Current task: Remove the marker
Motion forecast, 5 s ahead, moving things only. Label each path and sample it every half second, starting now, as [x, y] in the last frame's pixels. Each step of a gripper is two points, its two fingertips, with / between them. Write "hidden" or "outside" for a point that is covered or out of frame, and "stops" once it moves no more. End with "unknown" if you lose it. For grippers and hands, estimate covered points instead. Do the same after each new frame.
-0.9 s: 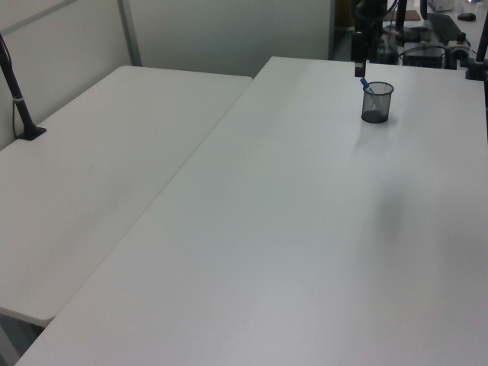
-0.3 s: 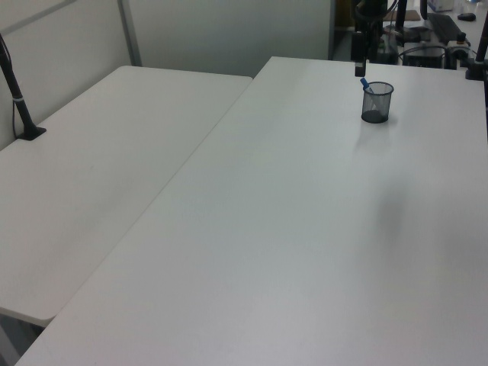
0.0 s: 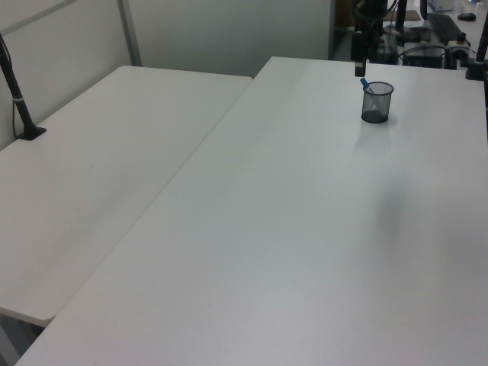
blue and white marker: [373, 97] [373, 97] [373, 97] [373, 97] [373, 97] [373, 97] [373, 97] [373, 97] [373, 94] [375, 76] [375, 63]
gripper: [372, 60]/[361, 76] [373, 59]/[361, 74] [375, 53]/[363, 68] [375, 42]/[362, 56] [372, 46]/[359, 58] [369, 60]/[359, 73] [364, 78]/[357, 88] [361, 85]/[358, 89] [360, 84]/[359, 86] [361, 66]/[360, 68] [359, 50]/[358, 52]

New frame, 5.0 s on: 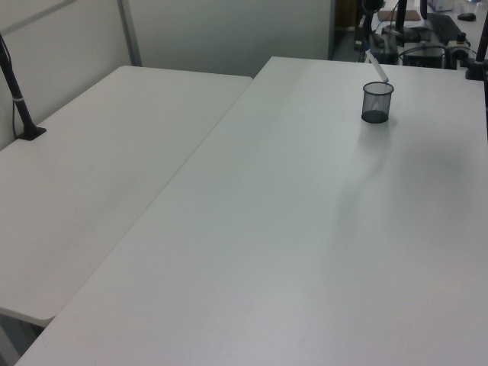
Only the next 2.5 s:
blue and white marker: [375, 63] [370, 93] [367, 126] [368, 146] stops
gripper: [359, 50]/[358, 52] [352, 82]/[352, 85] [352, 115]/[351, 118] [347, 119]/[343, 129] [328, 93]/[319, 109] [354, 62]/[343, 79]

